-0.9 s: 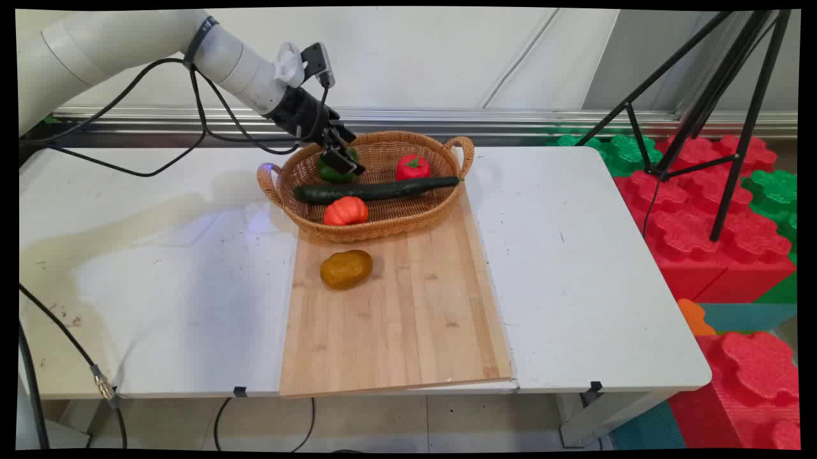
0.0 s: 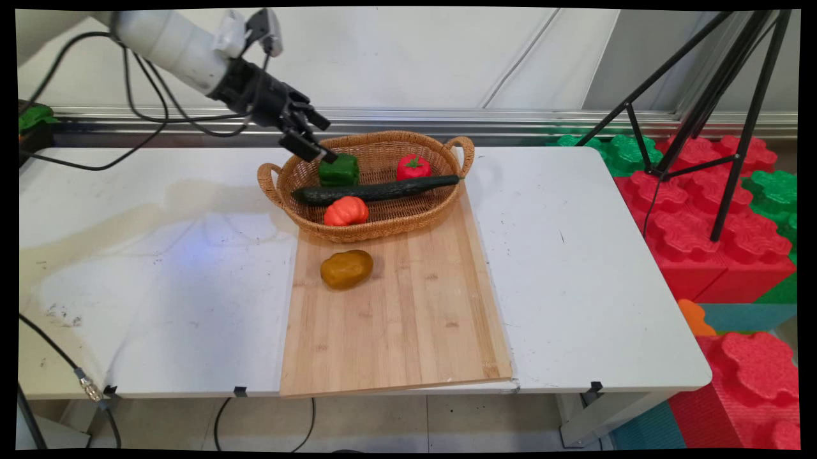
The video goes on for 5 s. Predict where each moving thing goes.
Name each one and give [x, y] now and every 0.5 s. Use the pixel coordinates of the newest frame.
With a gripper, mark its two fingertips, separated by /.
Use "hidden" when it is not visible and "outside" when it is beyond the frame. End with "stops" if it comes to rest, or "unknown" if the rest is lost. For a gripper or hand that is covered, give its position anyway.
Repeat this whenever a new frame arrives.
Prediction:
yellow-brown potato: [346, 269] [346, 269] [346, 269] [346, 269] [346, 269] [346, 269] [346, 269] [349, 269] [349, 268] [340, 261] [333, 240]
black robot gripper: [333, 158]/[327, 125] [304, 176]/[300, 141] [284, 207]/[282, 168] [284, 246]/[282, 205] [304, 270]/[299, 228] [321, 281]/[314, 239] [337, 291]/[328, 249] [344, 284]/[338, 255] [344, 283]/[339, 255] [332, 277]/[328, 247] [323, 256]/[319, 225]

